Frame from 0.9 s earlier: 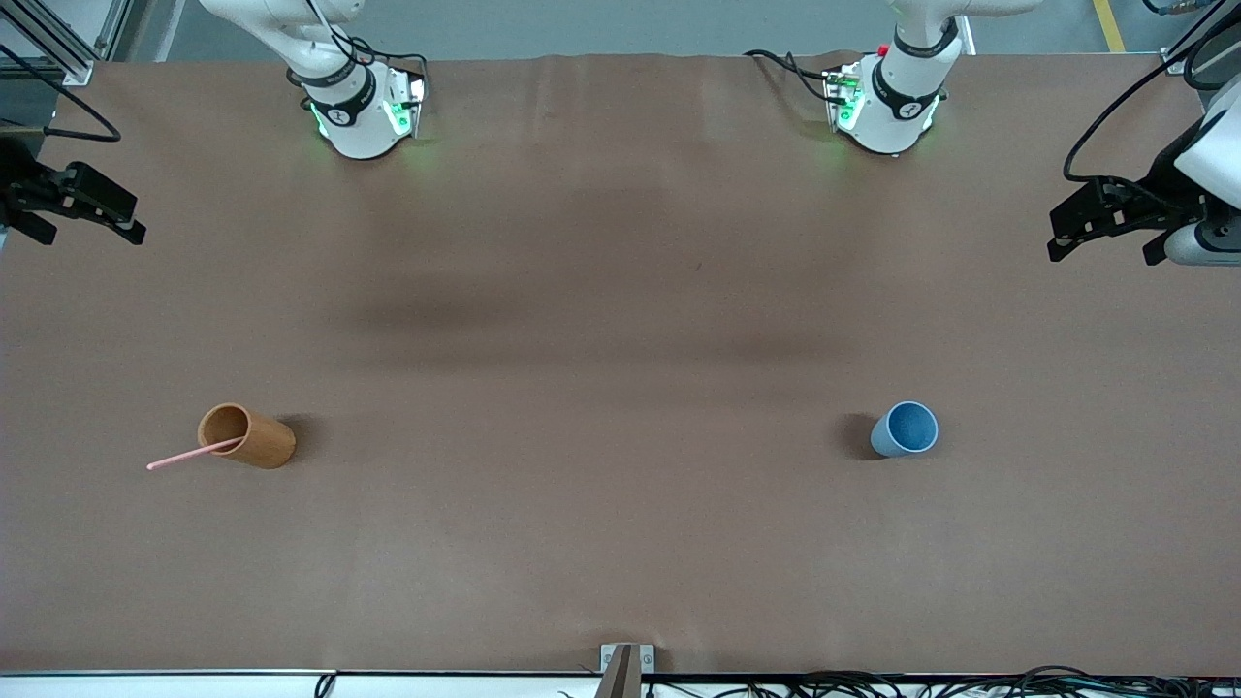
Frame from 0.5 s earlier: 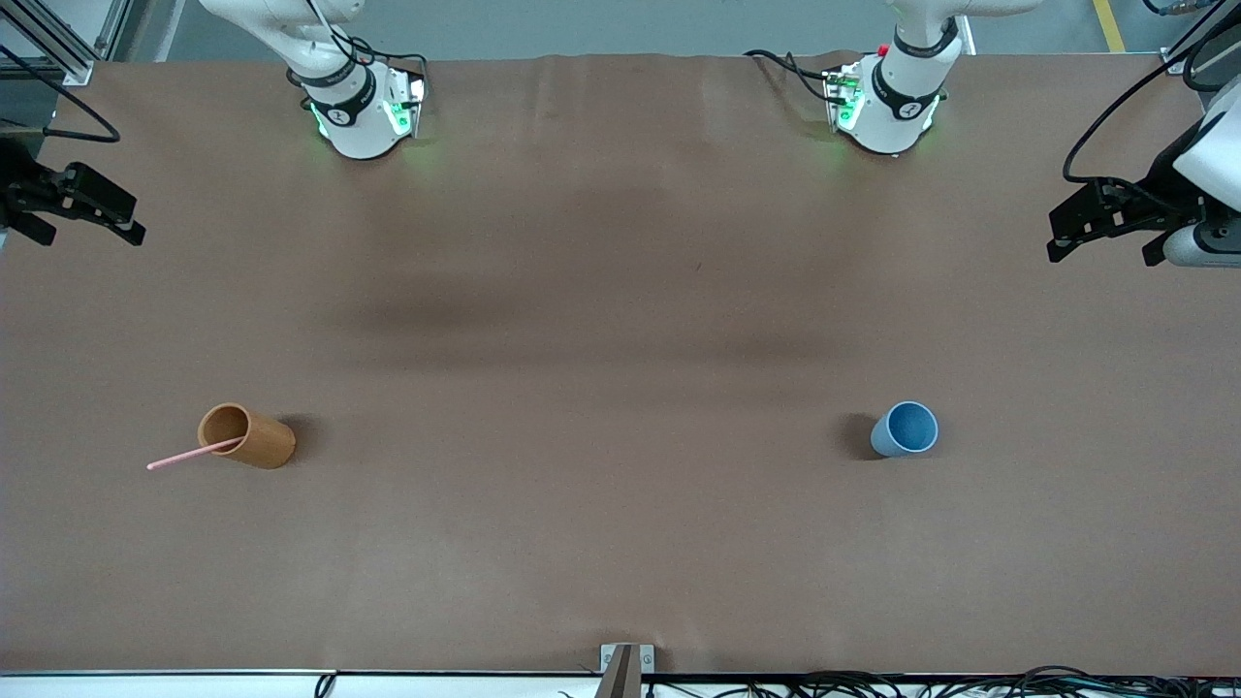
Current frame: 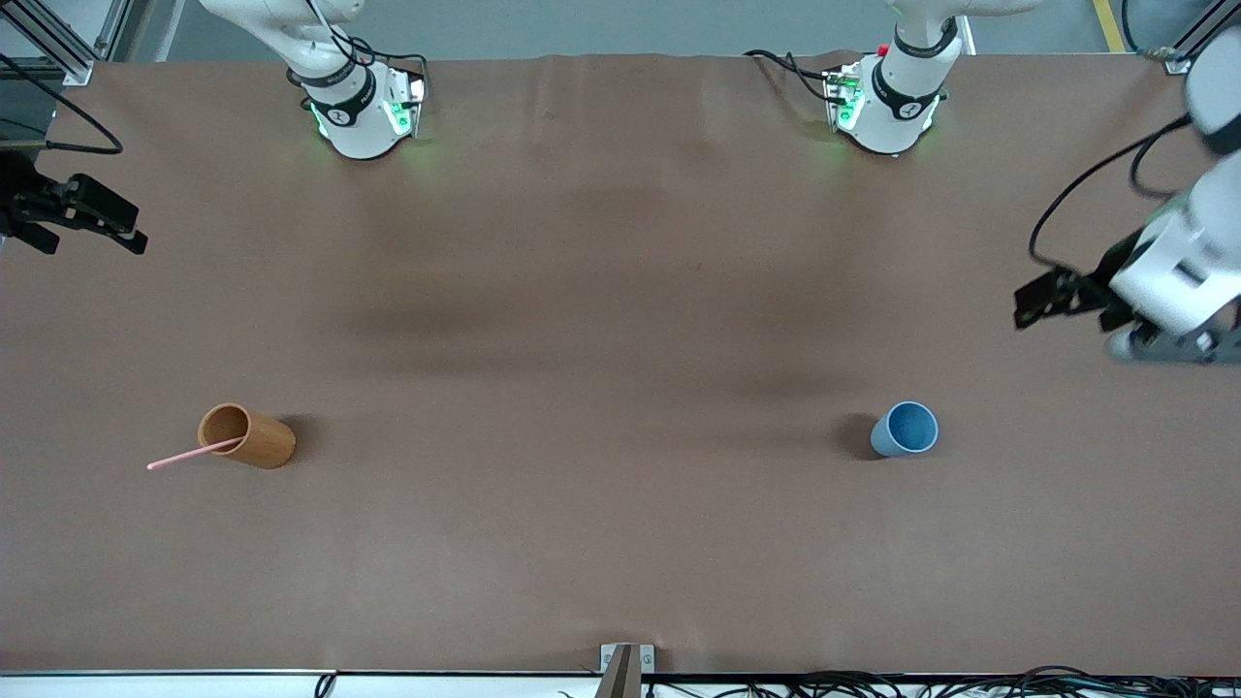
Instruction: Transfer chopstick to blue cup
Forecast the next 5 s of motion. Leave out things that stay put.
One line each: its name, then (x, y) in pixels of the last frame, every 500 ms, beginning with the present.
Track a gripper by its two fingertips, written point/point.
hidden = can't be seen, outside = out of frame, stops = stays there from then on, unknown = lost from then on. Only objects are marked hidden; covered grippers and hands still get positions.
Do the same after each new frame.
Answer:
blue cup: (904, 429) (904, 429) (904, 429) (904, 429) (889, 430) (774, 388) (662, 353) (635, 368) (627, 376) stops
pink chopstick: (204, 450) (204, 450) (204, 450) (204, 450) (204, 450) (204, 450) (204, 450) (189, 441) (234, 405) (309, 356) (405, 321)
robot's left gripper: (1017, 328)/(1094, 330) (937, 414)/(997, 415) (912, 435)/(966, 434) (918, 432)/(931, 432) (918, 436)/(921, 436) (789, 387)/(792, 386) (678, 346)/(681, 346) (653, 362)/(655, 361) (642, 368)/(648, 366) (631, 380)/(671, 363) (764, 368)/(830, 353)
robot's right gripper: (60, 248)/(142, 248) (50, 306)/(126, 311) (90, 416)/(152, 425) (115, 457)/(161, 469) (139, 461)/(168, 469) (149, 465)/(164, 470) (153, 465)/(163, 468) (148, 467)/(153, 468) (78, 406)/(85, 407) (184, 349)/(192, 350) (353, 317)/(360, 317)

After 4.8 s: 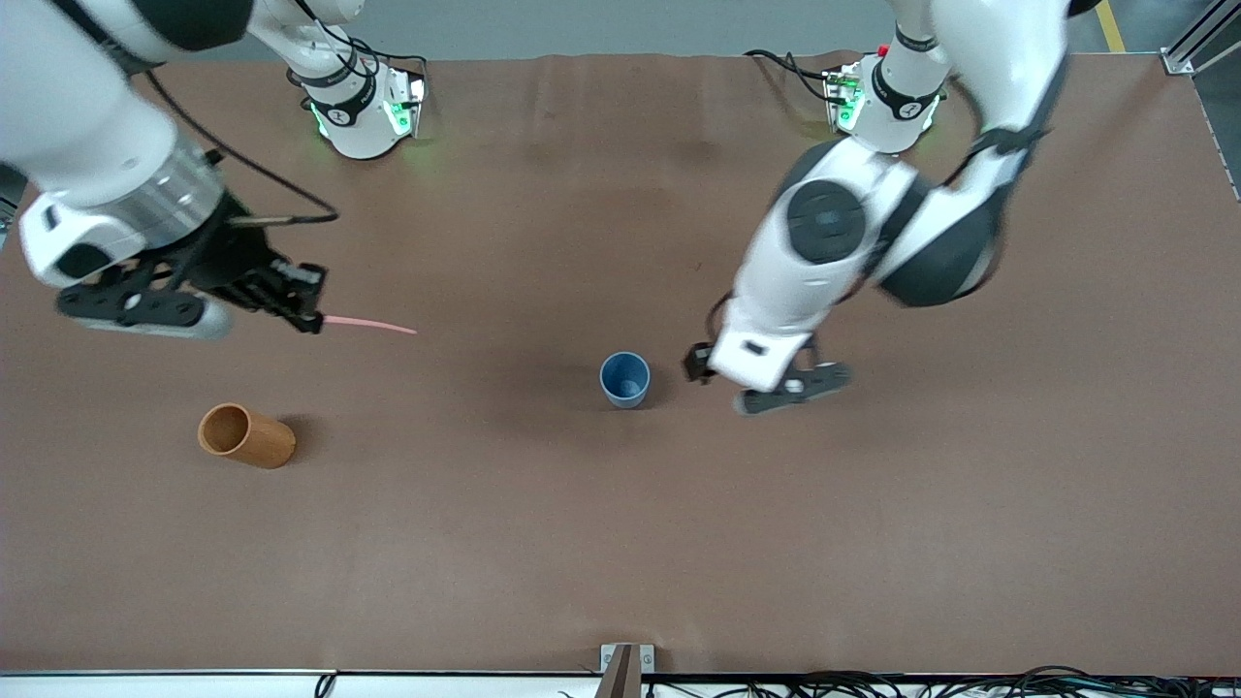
pink chopstick: (361, 322) (502, 318) (574, 332) (624, 345) (629, 351) stops
robot's left gripper: (702, 377)/(762, 359) (903, 349)/(976, 347) (1025, 274)/(1108, 281) (1035, 256)/(1119, 263) (1034, 257)/(1118, 263) (1029, 257)/(1112, 264) (1027, 258)/(1109, 265) (1026, 259)/(1109, 265) (1030, 261)/(1113, 266) stops
robot's right gripper: (306, 326)/(313, 327) (468, 304)/(476, 304) (585, 332)/(592, 331) (628, 328)/(634, 325) (629, 340)/(636, 337) (616, 350)/(643, 337) (564, 370)/(629, 347) (445, 353)/(520, 337) (231, 311)/(314, 313) (137, 249)/(219, 257) (72, 256)/(159, 258)

